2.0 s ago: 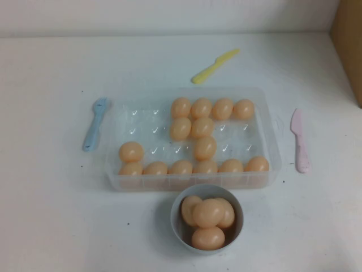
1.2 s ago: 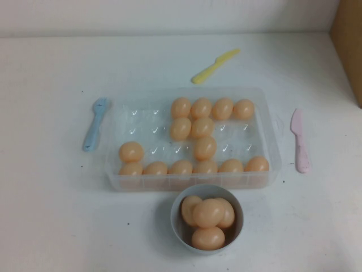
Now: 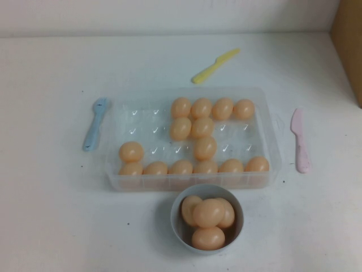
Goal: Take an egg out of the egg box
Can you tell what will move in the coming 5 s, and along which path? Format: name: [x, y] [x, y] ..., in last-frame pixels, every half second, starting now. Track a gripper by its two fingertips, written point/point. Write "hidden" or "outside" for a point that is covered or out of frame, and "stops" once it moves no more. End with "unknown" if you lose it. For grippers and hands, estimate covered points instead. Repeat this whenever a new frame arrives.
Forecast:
robot's right gripper: outside outside [358, 141]/[358, 141] [301, 108]/[301, 108] [263, 119]/[265, 112] [258, 133]/[258, 118] [250, 156]/[248, 141] [259, 163]/[249, 141] [266, 173]/[255, 152] [263, 175]/[252, 154] [261, 180]/[251, 161]

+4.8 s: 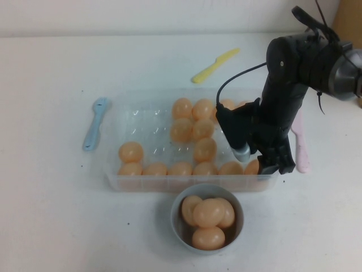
tan egg: [255, 171] [255, 172] [255, 153] [246, 146] [205, 183] [195, 194] [203, 194] stops
tan egg: [209, 213] [209, 213] [209, 213] [209, 213] [211, 215] [216, 217] [226, 222] stops
robot's right gripper: [262, 177]/[251, 157] [260, 180]/[252, 164] [261, 178]/[253, 162] [251, 149]/[242, 129] [205, 195]/[195, 176] [201, 202]/[191, 184] [202, 197]/[191, 176] [204, 178]/[199, 163] [234, 140]/[234, 139] [329, 128]/[329, 128] outside

